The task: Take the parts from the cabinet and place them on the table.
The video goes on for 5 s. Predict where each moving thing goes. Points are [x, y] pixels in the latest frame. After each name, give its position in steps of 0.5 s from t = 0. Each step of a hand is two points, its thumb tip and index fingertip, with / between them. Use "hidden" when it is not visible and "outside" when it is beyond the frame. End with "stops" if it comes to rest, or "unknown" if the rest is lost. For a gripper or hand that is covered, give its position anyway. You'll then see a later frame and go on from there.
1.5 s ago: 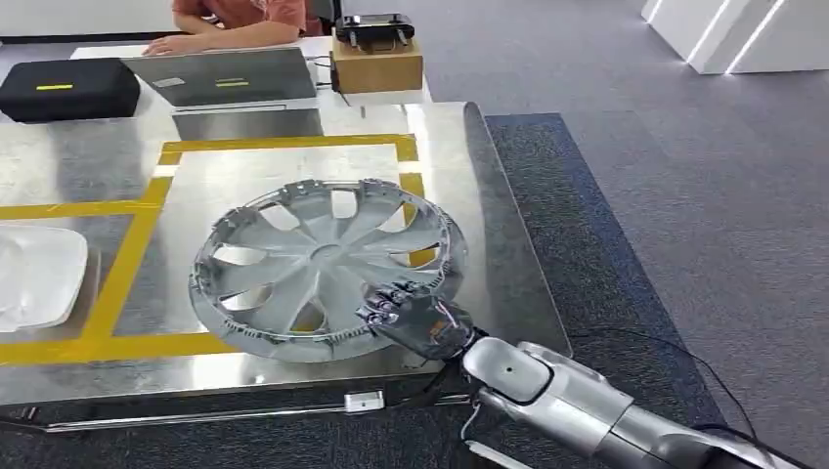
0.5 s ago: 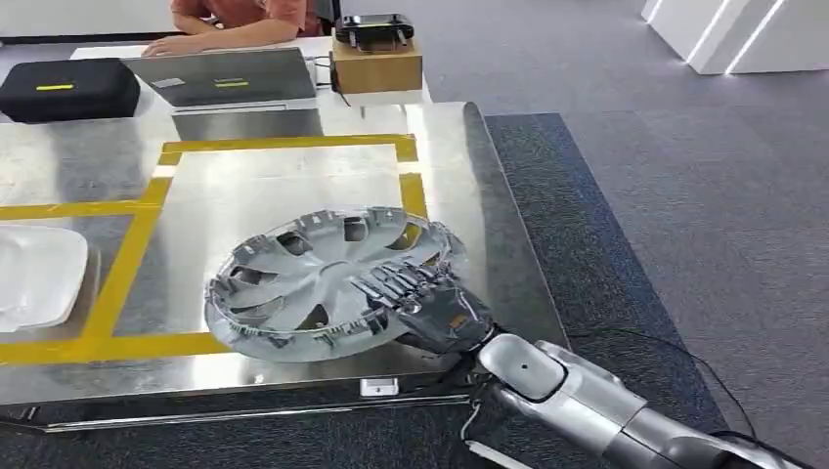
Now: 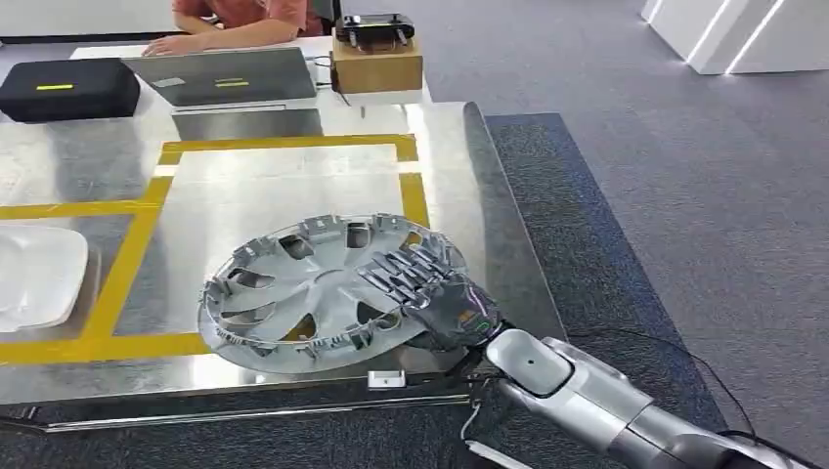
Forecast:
silver plastic hubcap: [332, 291] [337, 279] [343, 267] [347, 257] [346, 257] [357, 253] [346, 241] [346, 217] [349, 190] [361, 162] [380, 134]
five-fingered robot hand: [399, 341]/[360, 272] [428, 313]/[407, 252] [457, 284]/[454, 231] [475, 263]/[485, 215] [445, 267]/[454, 215] [429, 283]/[433, 228] [434, 296]/[438, 242] [441, 302]/[445, 248] [443, 301]/[450, 247] [467, 333]/[486, 289] [500, 380]/[532, 347]
seated person's left hand: [158, 43]/[144, 52] [179, 38]/[167, 45] [200, 33]/[191, 39] [215, 28]/[209, 33] [211, 24]/[204, 31] [215, 23]/[206, 32] [206, 25]/[198, 33] [208, 17]/[200, 23] [214, 7]/[206, 12] outside outside

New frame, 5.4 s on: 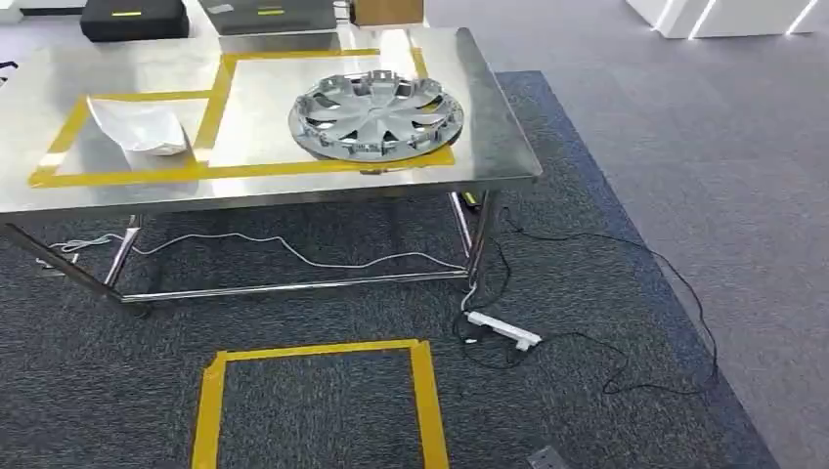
silver plastic hubcap: [376, 117] [382, 95] [357, 83] [363, 66] [347, 55] [354, 40] [345, 35] [348, 32] [355, 30] [361, 29] [412, 30]
standing person's hand: outside outside outside outside outside [806, 257]/[807, 249] [794, 240]/[790, 240] [795, 239]/[790, 240] [799, 242]/[795, 241] [803, 245]/[799, 242] outside

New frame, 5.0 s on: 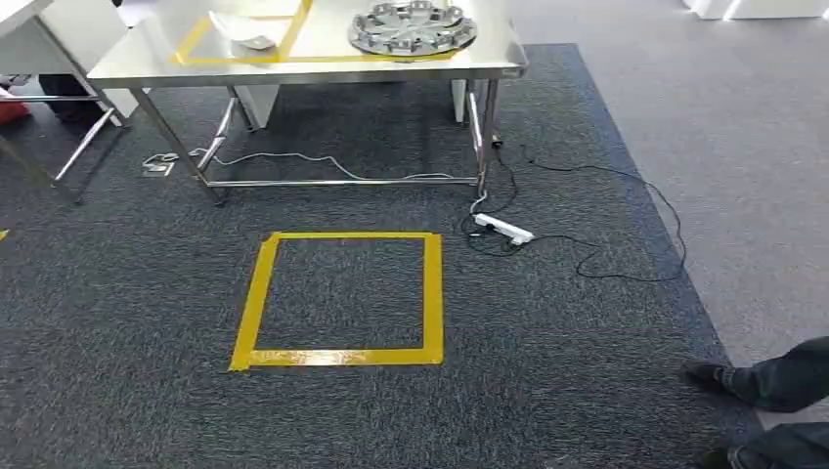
silver plastic hubcap: [412, 30] [528, 31] [627, 39] [764, 67] [825, 83] hidden hidden hidden hidden hidden hidden

